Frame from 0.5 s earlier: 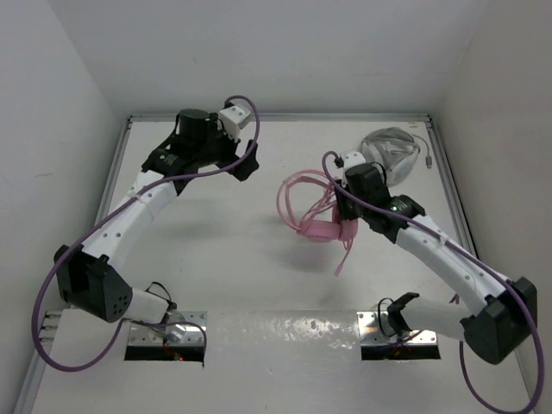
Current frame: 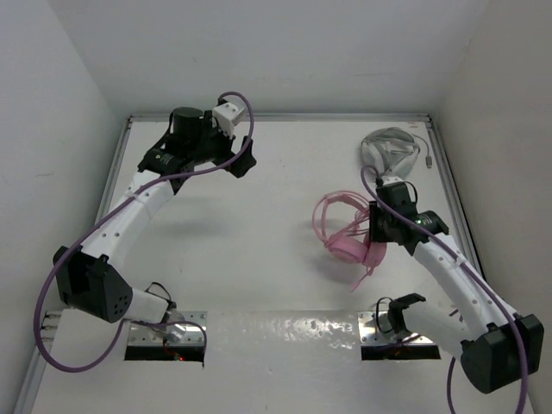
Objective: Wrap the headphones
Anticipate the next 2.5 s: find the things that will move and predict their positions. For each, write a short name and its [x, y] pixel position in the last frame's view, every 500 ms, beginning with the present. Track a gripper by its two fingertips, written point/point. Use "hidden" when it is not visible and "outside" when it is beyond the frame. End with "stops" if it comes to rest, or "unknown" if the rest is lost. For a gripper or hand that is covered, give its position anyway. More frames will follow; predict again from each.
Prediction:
pink headphones: [349, 229] [370, 225] [390, 221] [399, 219] stops
robot's right gripper: [371, 233]/[381, 233] [387, 236]/[396, 238] [410, 233]/[418, 237] [408, 226]/[431, 241] [418, 206]/[447, 226] [447, 204]/[475, 229]

